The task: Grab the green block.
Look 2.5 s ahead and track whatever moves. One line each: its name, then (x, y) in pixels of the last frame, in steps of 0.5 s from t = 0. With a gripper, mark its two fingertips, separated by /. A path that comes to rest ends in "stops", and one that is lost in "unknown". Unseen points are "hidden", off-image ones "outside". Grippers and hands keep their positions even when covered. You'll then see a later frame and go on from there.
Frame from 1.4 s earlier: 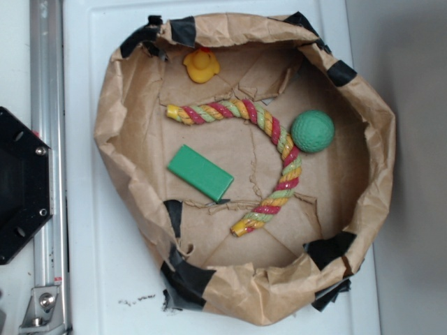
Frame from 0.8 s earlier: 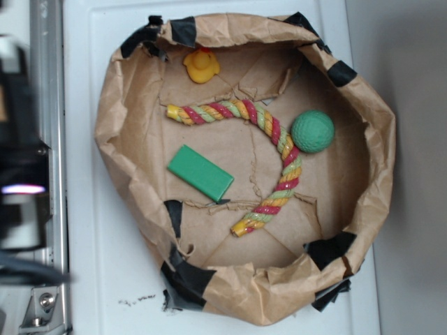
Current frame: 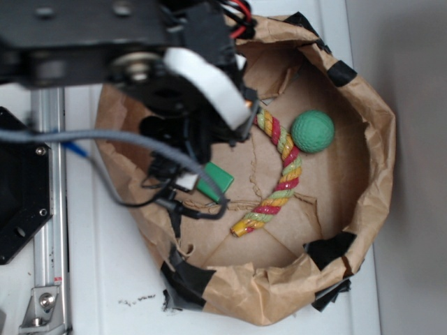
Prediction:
green rectangular block: (200, 173) (203, 169) (206, 166) (210, 159) (208, 141) (222, 121)
black robot gripper: (213, 110)/(186, 158) (215, 123)/(195, 165) (217, 137)/(203, 173) (218, 144)/(212, 175) (215, 125)/(213, 157) (228, 103)/(233, 137)

